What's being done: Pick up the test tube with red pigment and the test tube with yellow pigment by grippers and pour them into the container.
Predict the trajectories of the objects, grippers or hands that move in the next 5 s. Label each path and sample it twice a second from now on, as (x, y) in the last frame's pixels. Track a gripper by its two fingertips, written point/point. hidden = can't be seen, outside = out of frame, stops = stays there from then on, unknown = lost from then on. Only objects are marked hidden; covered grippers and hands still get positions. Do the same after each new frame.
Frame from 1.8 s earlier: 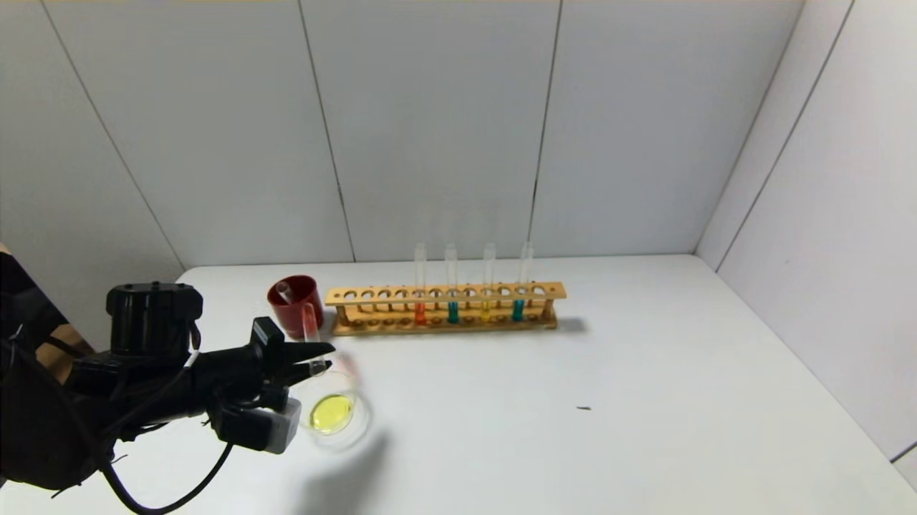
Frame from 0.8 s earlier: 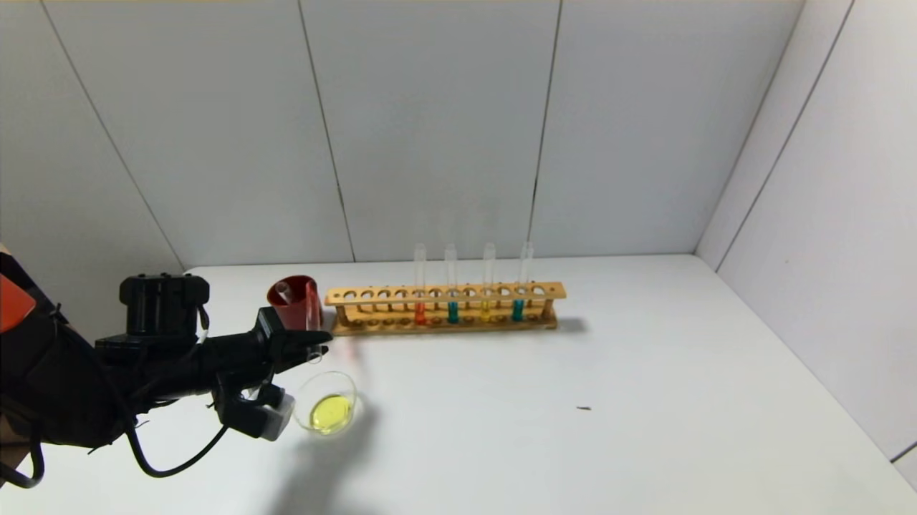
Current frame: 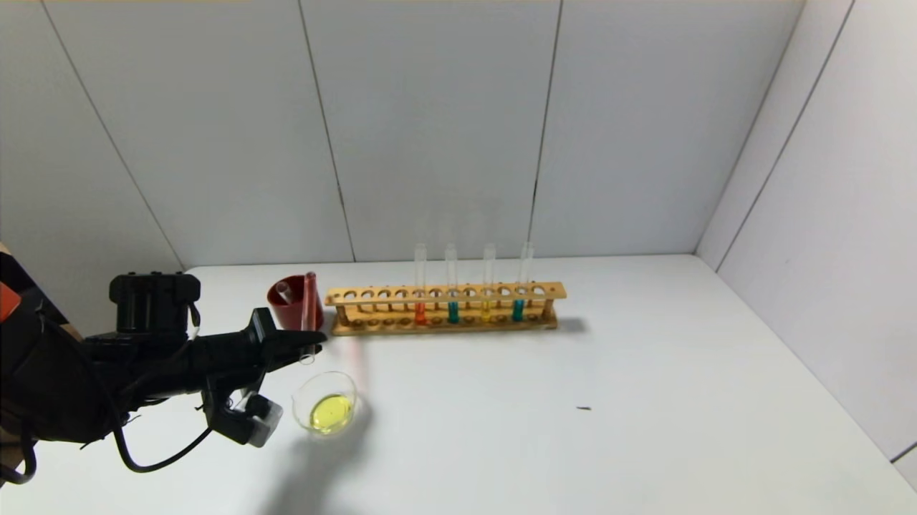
test tube with red pigment: (309, 318) (308, 318) (307, 318) (308, 316) (311, 312) (306, 306) (302, 298) (301, 288) (300, 277) (296, 270) (282, 235)
robot's left gripper: (322, 343)/(319, 351) (321, 345)/(317, 353) (319, 344)/(316, 351) (321, 344)/(317, 350) (323, 342)/(319, 348) (320, 338)/(316, 344) (314, 333)/(309, 339) (314, 314)/(310, 318) (314, 312)/(309, 315) (312, 309)/(308, 313) (312, 283)/(309, 290)

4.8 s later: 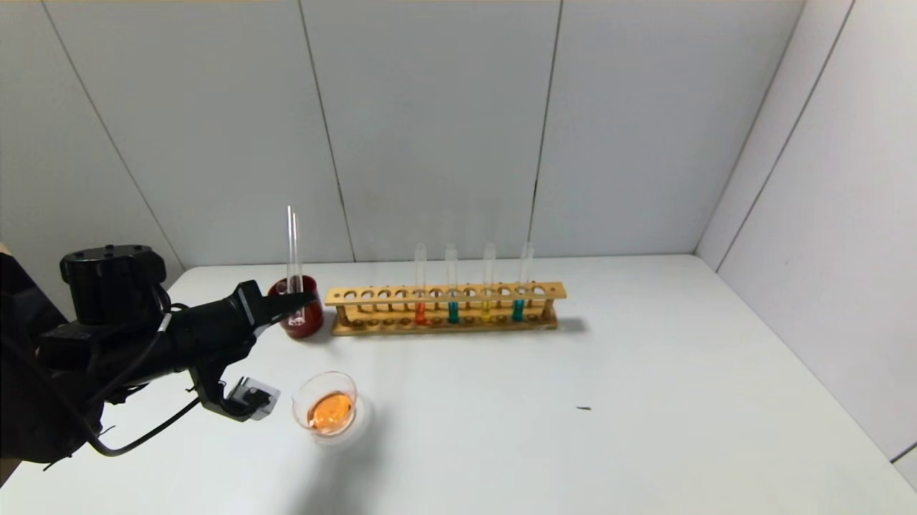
test tube with red pigment: (294, 266) (264, 188) (261, 204) (259, 227) (263, 246) (283, 257) (294, 268) (299, 279) (301, 289) (302, 298) (302, 299)
robot's left gripper: (310, 302)/(307, 307) (300, 206)/(301, 216) (217, 200)/(228, 209) (246, 216)/(257, 221) (270, 214)/(280, 217) (288, 226)/(298, 229) (298, 236)/(307, 238) (302, 245)/(311, 248) (300, 248)/(317, 253) (283, 245)/(336, 260) (272, 210)/(333, 231)

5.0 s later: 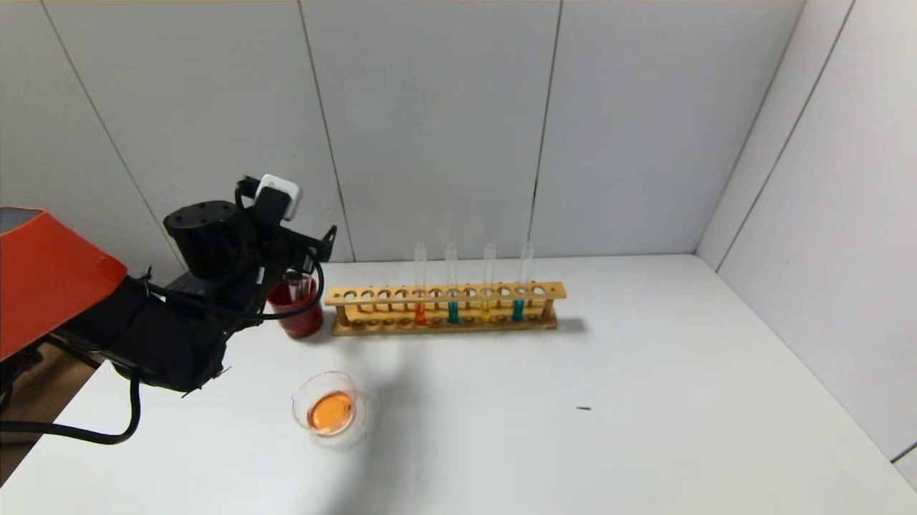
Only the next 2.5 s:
robot's left gripper: (272, 210)/(333, 231) (180, 144)/(270, 172) outside outside outside outside

